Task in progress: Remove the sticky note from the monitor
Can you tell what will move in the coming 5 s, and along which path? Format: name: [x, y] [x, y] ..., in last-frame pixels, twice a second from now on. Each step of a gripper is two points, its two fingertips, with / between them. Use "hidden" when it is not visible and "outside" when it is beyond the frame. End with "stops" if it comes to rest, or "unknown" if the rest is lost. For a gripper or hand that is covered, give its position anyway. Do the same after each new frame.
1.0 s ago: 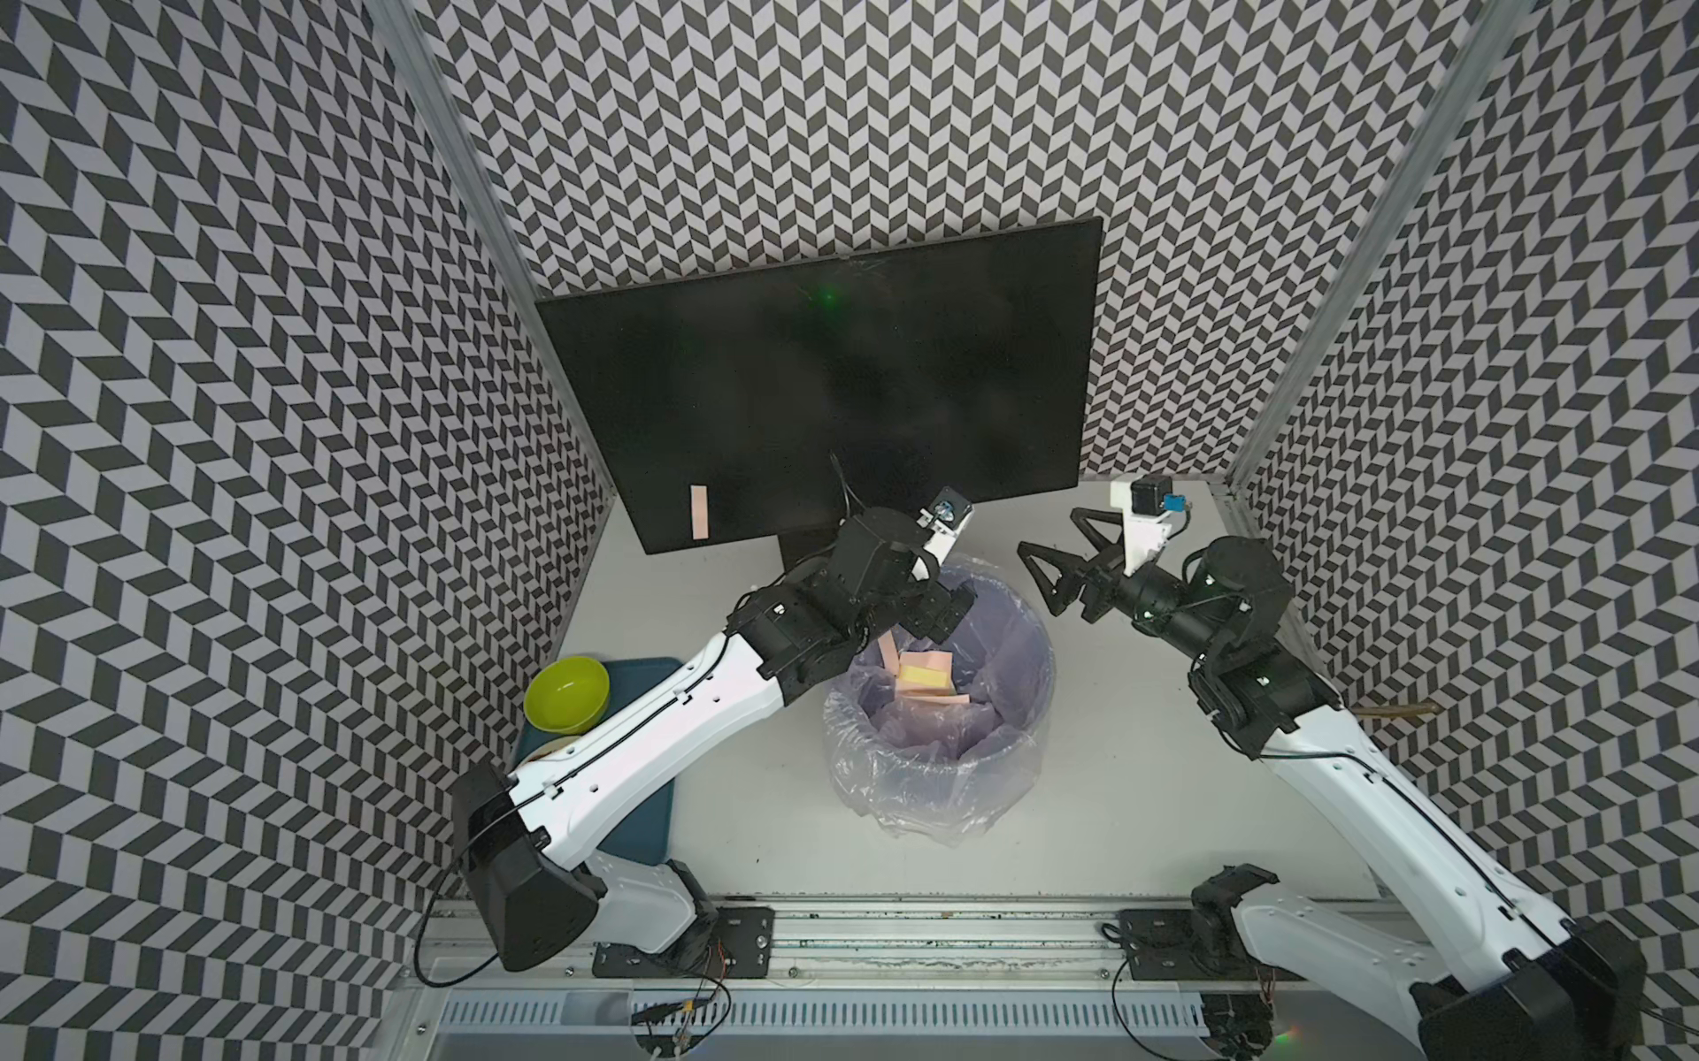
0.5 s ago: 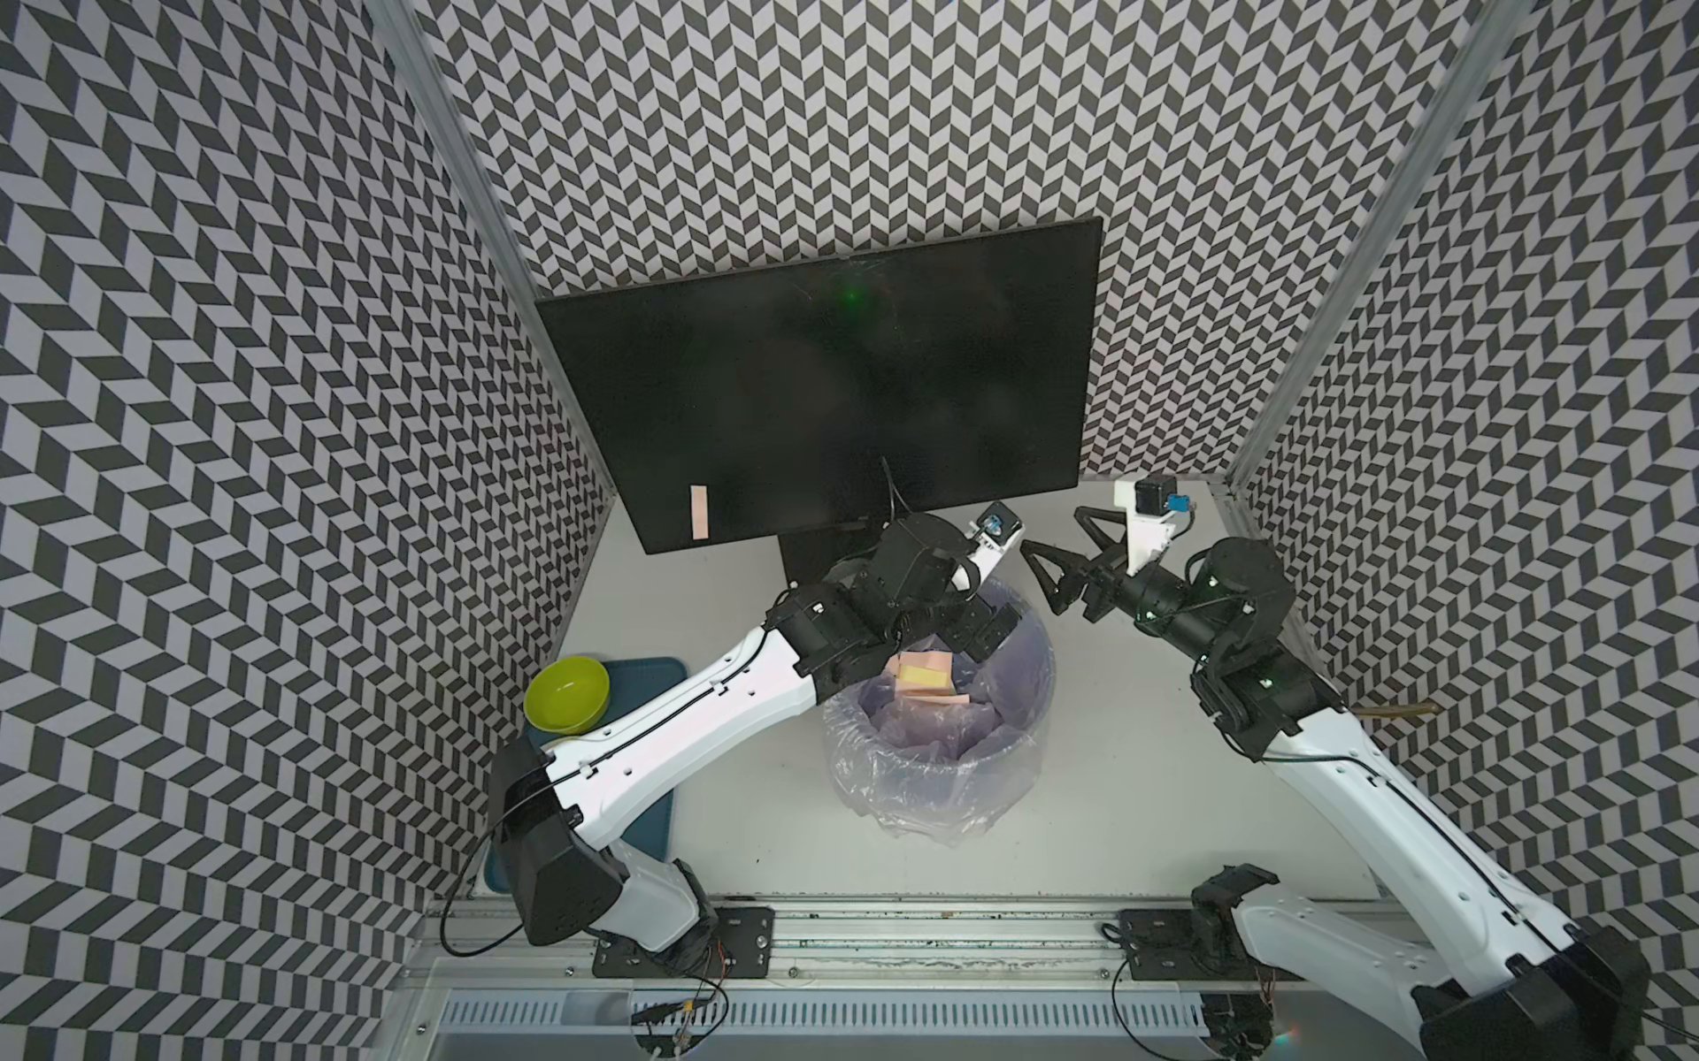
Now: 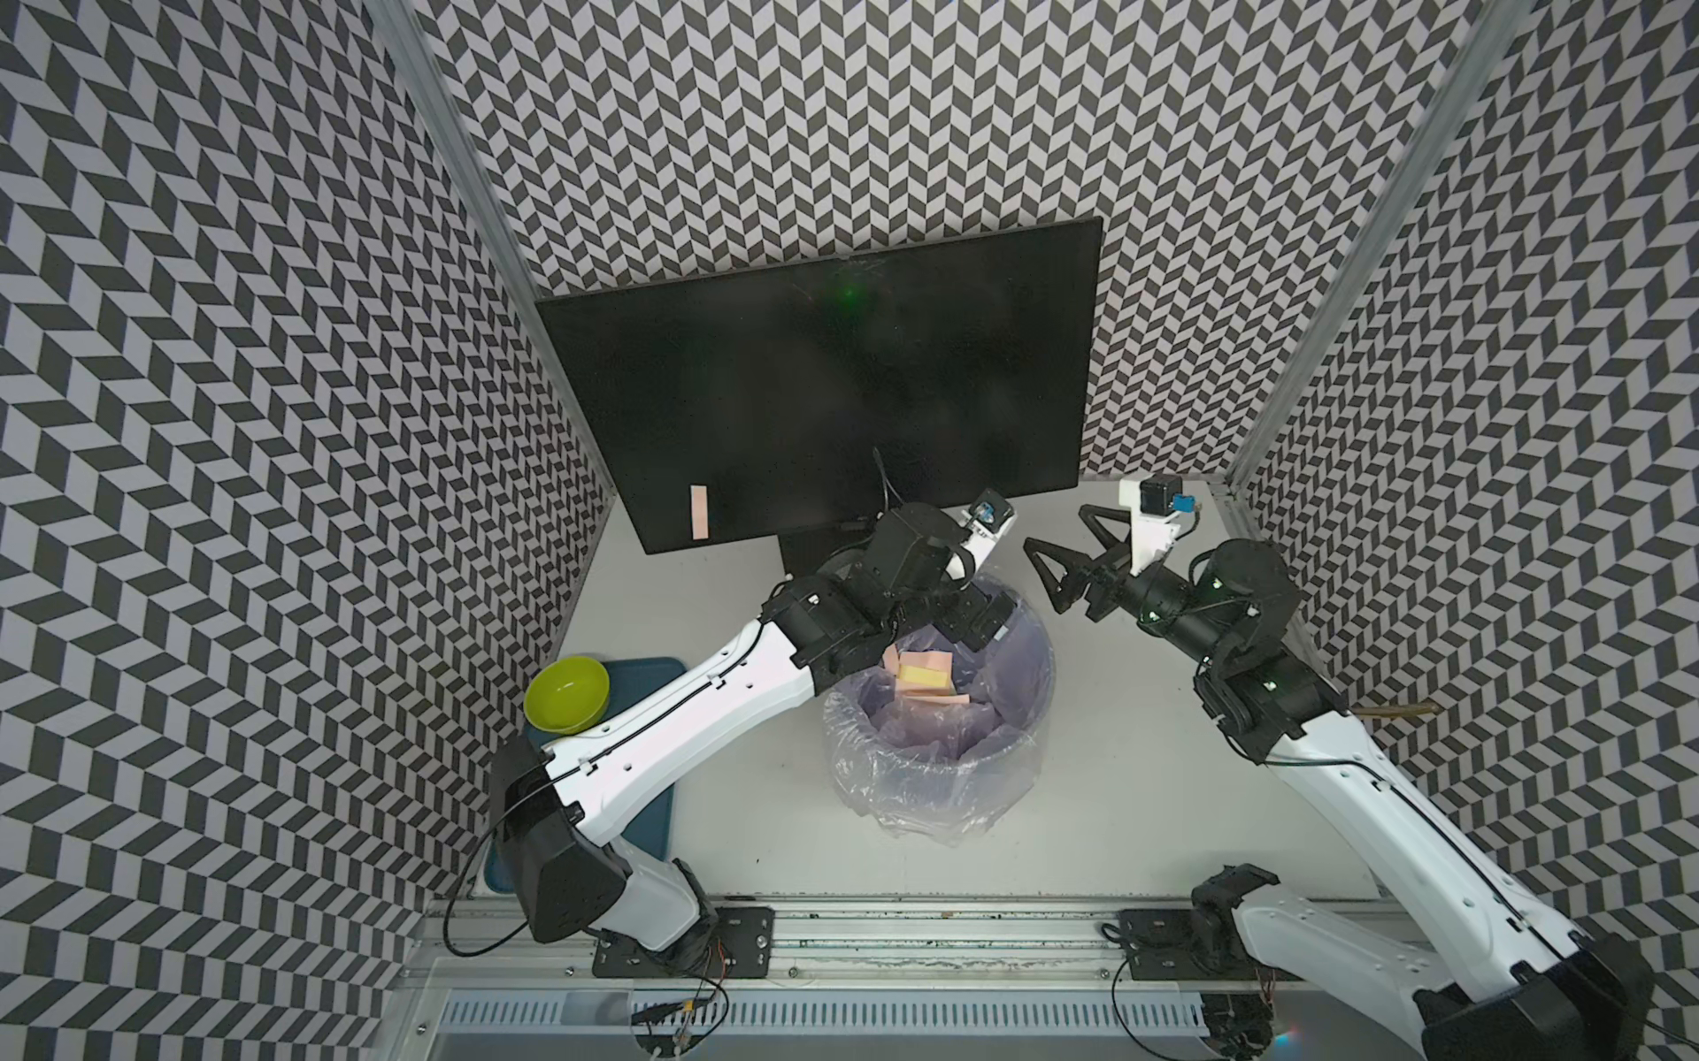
pink sticky note: [698, 512] [698, 512] [698, 512] hidden [698, 512] [698, 512] [698, 512] [698, 512] [747, 494] [912, 554] [931, 613]
left gripper: [1011, 602]/[982, 645] [1083, 618]/[1091, 653] [956, 581]/[982, 610] [765, 533]/[781, 570] [690, 523]/[725, 525] [686, 520]/[723, 527] [682, 517]/[722, 528] [693, 525]/[706, 533] [739, 519]/[750, 527] [893, 575]/[902, 582] [919, 614]/[926, 622]

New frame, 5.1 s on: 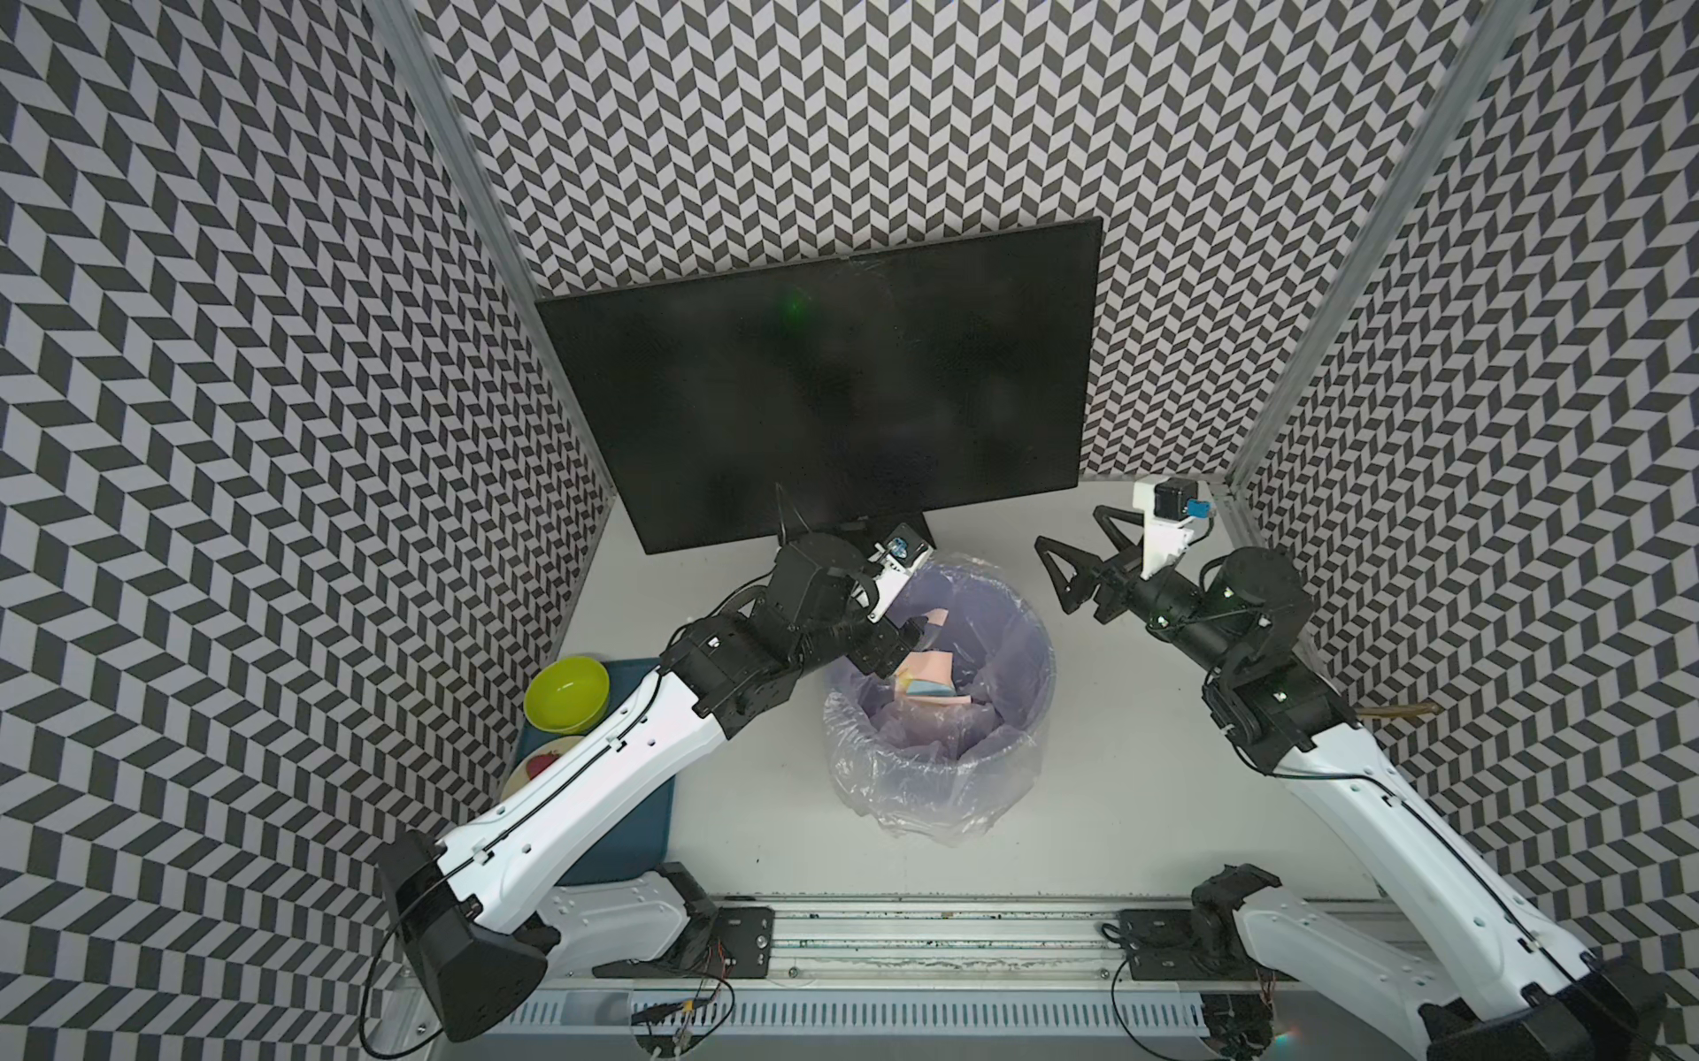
pink sticky note: [926, 623] hidden hidden hidden hidden hidden [988, 698] stops
left gripper: [916, 621]/[924, 629] [953, 610]/[946, 629] [991, 607]/[974, 635] [1030, 614]/[1005, 654] [1040, 671]/[1022, 709] [1002, 667]/[1016, 698] [842, 559]/[859, 595] [730, 588]/[757, 583] [696, 608]/[743, 590] [676, 615]/[745, 596] [657, 622]/[748, 601]
right gripper: [1035, 538]/[1094, 507] [1035, 538]/[1092, 507] [1035, 541]/[1091, 509] [1037, 541]/[1093, 511] [1038, 539]/[1098, 510] [1040, 541]/[1101, 509] [1087, 526]/[1134, 535] [1112, 580]/[1163, 596] [1115, 596]/[1180, 611] [1115, 597]/[1195, 613] [1115, 599]/[1210, 615]

